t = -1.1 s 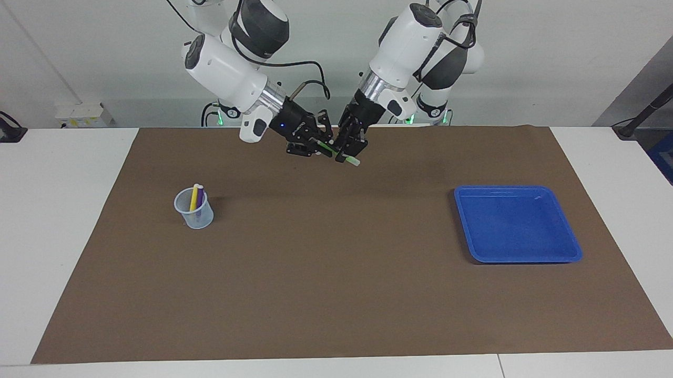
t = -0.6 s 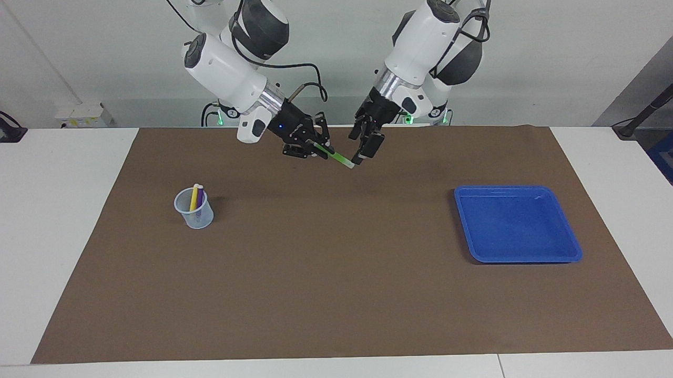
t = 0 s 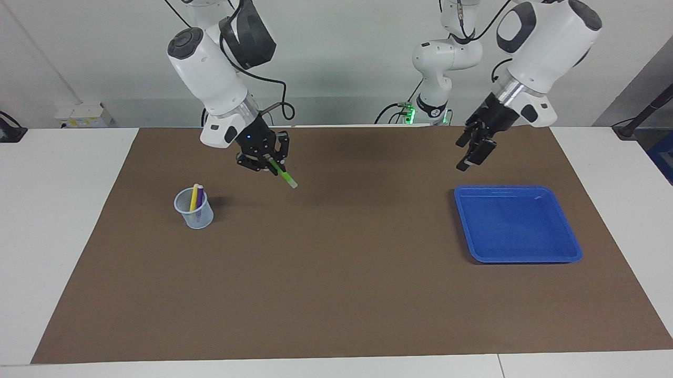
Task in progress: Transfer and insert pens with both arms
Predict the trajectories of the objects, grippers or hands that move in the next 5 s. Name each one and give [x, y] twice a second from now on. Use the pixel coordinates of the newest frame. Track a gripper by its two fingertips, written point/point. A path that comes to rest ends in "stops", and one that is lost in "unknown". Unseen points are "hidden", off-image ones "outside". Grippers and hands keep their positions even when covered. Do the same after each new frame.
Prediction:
green pen: [281, 172] [240, 178] [204, 183] [187, 191] [190, 199] [193, 203] [196, 205] stops
robot's left gripper: [459, 168]/[458, 146] [514, 158]/[526, 141] [512, 155]/[534, 141] [512, 147]/[542, 139] [506, 142]/[537, 136] [511, 145]/[543, 139] [512, 147]/[544, 141] stops
robot's right gripper: [277, 174]/[284, 170] [234, 178]/[241, 176] [196, 184]/[203, 182] [181, 190]/[189, 188] [184, 197]/[191, 196] [186, 199]/[193, 197] [187, 204]/[195, 202] [172, 205]/[204, 197] [162, 200]/[197, 192] [140, 181]/[180, 174] [138, 178]/[178, 171]

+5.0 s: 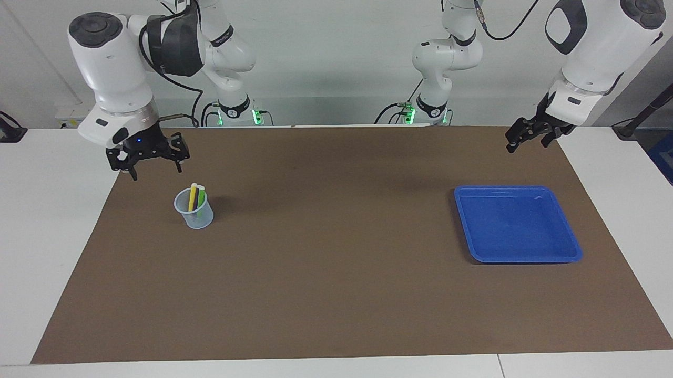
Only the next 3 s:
robot's right gripper: [136, 177]/[177, 170] [118, 162]/[161, 157] [114, 157]/[158, 152] [118, 167]/[160, 161] [116, 167]/[158, 161] [118, 166]/[160, 160] [112, 160]/[156, 155]

